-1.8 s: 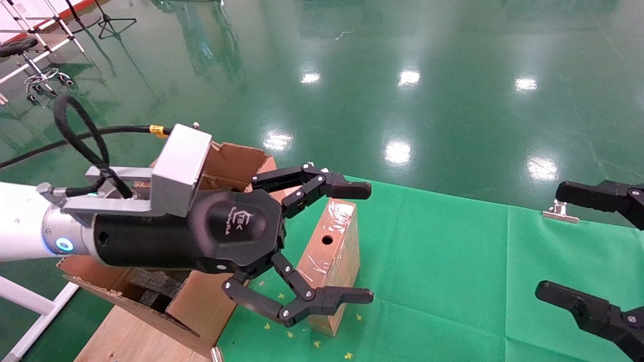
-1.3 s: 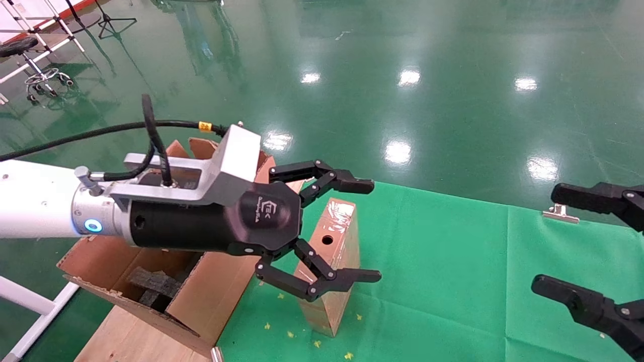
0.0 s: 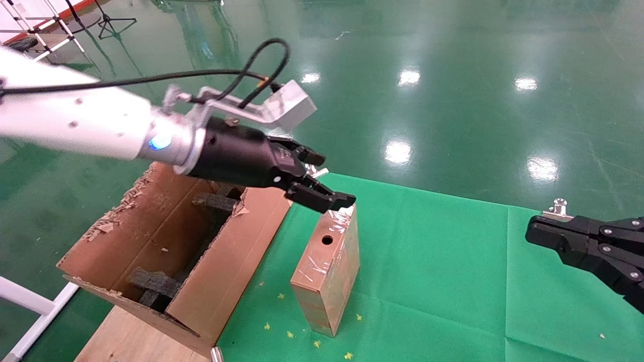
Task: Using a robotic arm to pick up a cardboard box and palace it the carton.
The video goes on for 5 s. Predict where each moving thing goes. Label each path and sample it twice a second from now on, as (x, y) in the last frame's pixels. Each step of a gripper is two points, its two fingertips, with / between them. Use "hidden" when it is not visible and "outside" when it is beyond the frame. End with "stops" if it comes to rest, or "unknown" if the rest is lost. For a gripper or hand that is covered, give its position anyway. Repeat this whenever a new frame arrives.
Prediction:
small taped cardboard box: (327, 267) (327, 267) (327, 267) (327, 267) (328, 267) (322, 230) (303, 136) (201, 106) (162, 176) (157, 209) (156, 228)
left gripper: (324, 161)/(354, 200) (320, 192)/(353, 223) (316, 224)/(353, 247) (316, 244)/(351, 260) (320, 248)/(349, 259) (311, 212)/(334, 219) (282, 115)/(302, 119) (174, 85)/(191, 89) (139, 155)/(155, 163) (137, 189)/(154, 199) (138, 209)/(155, 219)
right gripper: (530, 223)/(527, 233) (530, 223)/(527, 233) (530, 223)/(527, 233) (532, 219)/(527, 240) (538, 208)/(526, 256) (545, 199)/(528, 271) (555, 192)/(536, 287) stops

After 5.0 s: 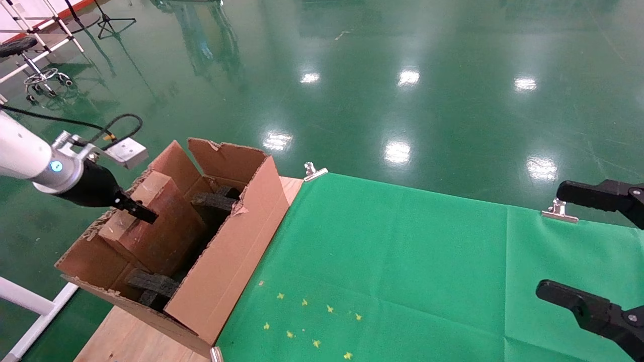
small taped cardboard box: (156, 228) (160, 242) (168, 237) (175, 238) (181, 250) (187, 262) (191, 269) stops
left gripper: (138, 209)/(155, 219) (145, 225)/(164, 234) (140, 223)/(161, 235) (148, 213)/(172, 228) (176, 189)/(202, 208) (204, 166)/(232, 189) (246, 152)/(271, 180) (298, 156)/(317, 197) (341, 168)/(352, 235) (370, 191)/(372, 295) (371, 193)/(372, 301)

